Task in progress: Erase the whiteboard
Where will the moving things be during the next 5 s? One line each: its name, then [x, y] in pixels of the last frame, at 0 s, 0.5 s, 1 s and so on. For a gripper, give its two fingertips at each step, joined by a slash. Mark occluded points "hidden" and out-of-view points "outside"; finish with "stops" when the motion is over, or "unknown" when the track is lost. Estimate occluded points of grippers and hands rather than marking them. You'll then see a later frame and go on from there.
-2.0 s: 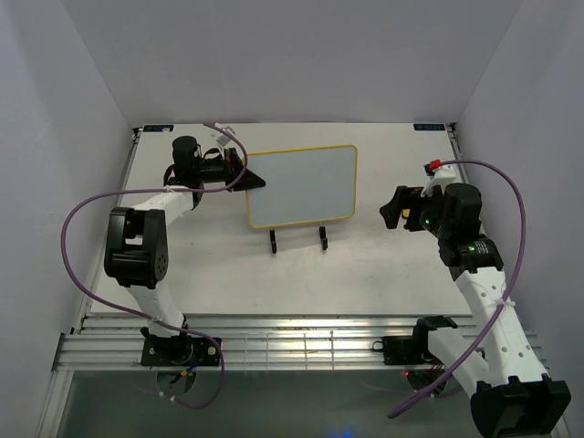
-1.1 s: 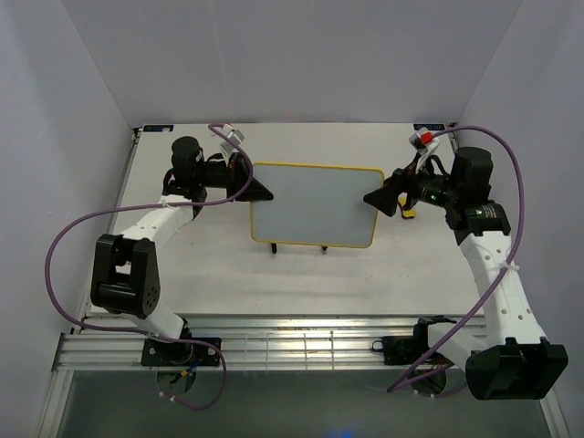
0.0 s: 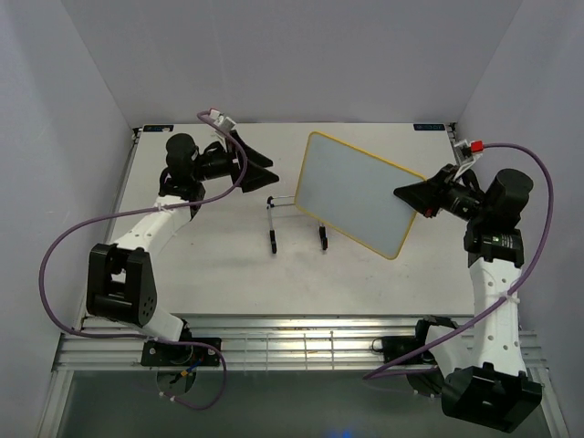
yellow-framed whiteboard: [358, 194] [399, 172] [453, 182] [475, 190] [459, 192] [461, 192] [460, 191] [448, 193] [447, 203] stops
yellow and black eraser: hidden hidden [407, 208] [407, 208] [408, 209] [404, 221] [377, 237] [373, 245] [373, 245] hidden hidden
robot's left gripper: [272, 163]/[278, 177] [285, 161]/[304, 166] [356, 195]/[380, 202] [387, 202]/[412, 210] [393, 198]/[417, 210] [397, 208]/[406, 213] [361, 229]/[373, 237] [347, 231]/[374, 242] [370, 215]/[399, 221] [355, 232]/[378, 237] [359, 236]/[375, 240]
robot's right gripper: [395, 189]/[395, 189] [428, 173]/[428, 173] [475, 189]/[476, 189] [490, 200]/[491, 200] [476, 204]/[477, 204] [478, 206]/[479, 207] [480, 203]/[480, 203] [465, 198]/[466, 198] [462, 204]/[463, 204] stops

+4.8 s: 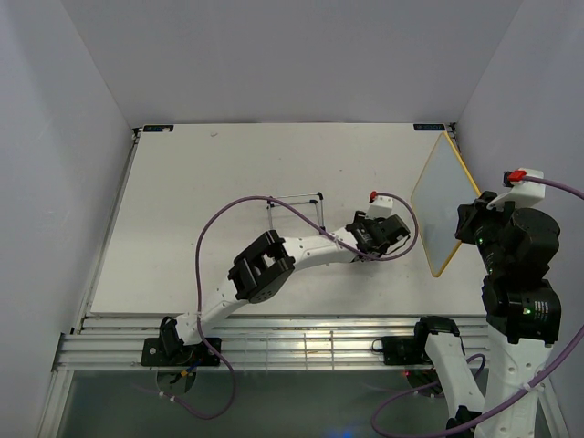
yellow-framed whiteboard: [445, 203] [443, 204] [432, 210] [404, 207] [370, 200] [352, 198] [355, 193] [353, 193] [352, 198] [346, 188] [319, 201]
yellow and black eraser: hidden hidden hidden [314, 161] [314, 160] [304, 151] [316, 151] [294, 144] [249, 165] hidden [226, 258]
robot's left gripper: [357, 234]/[375, 238] [361, 238]/[376, 242] [361, 240]/[372, 243] [320, 175]/[331, 178] [314, 163]/[324, 171] [296, 148]/[308, 153] [303, 141]/[314, 147] [286, 141]/[298, 145] [247, 163]/[258, 161] [212, 249]/[222, 244] [205, 261]/[224, 252]
robot's right gripper: [462, 205]/[463, 205] [461, 205]/[461, 205] [457, 208]/[458, 208] [429, 207]/[429, 207] [400, 197]/[401, 197] [391, 195]/[391, 195] [391, 193]/[392, 193] [391, 191]/[392, 191] [387, 196]/[388, 196] [384, 172]/[385, 172] [354, 182]/[354, 182]

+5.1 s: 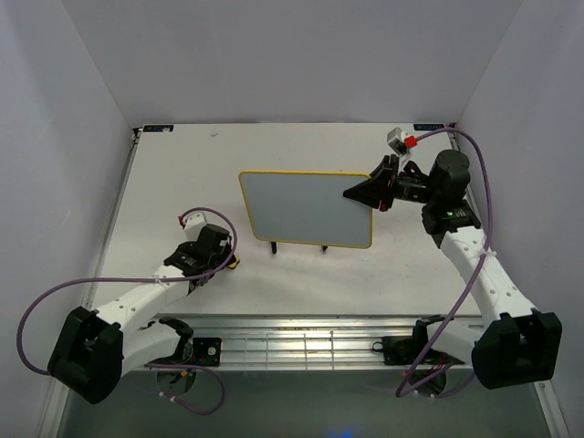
yellow-framed whiteboard: [308, 209] [299, 202] [294, 197] [298, 203] [298, 209] [297, 213] stops
metal easel stand with black feet: [297, 221] [297, 221] [297, 221] [297, 221] [298, 224] [299, 231] stops
robot's left gripper: [204, 263]/[226, 253] [203, 242]/[231, 232] [203, 233]/[232, 232] [206, 234]/[235, 235] [208, 235]/[236, 236] [209, 235]/[237, 237] [209, 235]/[237, 237] [208, 235]/[236, 237] [208, 235]/[236, 237] [203, 233]/[232, 232] [173, 226]/[204, 218]
robot's right gripper: [344, 190]/[344, 189] [330, 186]/[330, 186] [324, 175]/[324, 174] [328, 181]/[328, 181] [333, 184]/[333, 182] [337, 190]/[336, 186] [341, 204]/[341, 198] [344, 208]/[344, 195] [346, 211]/[352, 195] [355, 205]/[371, 192] [392, 205]/[422, 201]

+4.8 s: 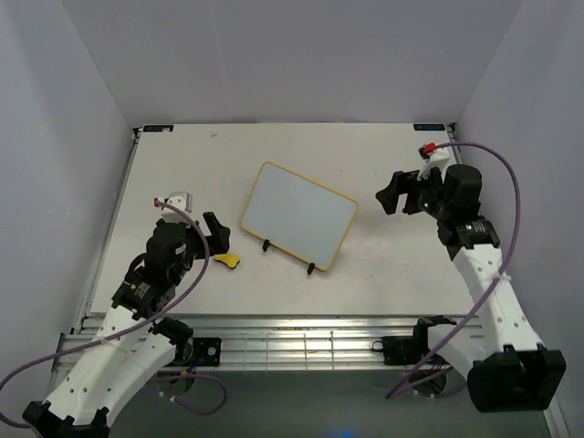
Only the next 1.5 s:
robot's left gripper: [196, 231]/[226, 228] [161, 228]/[193, 220] [150, 227]/[184, 221] [153, 226]/[187, 221]
robot's right gripper: [377, 194]/[404, 188] [401, 223]/[433, 222] [410, 226]/[444, 224] [410, 230]/[444, 227]

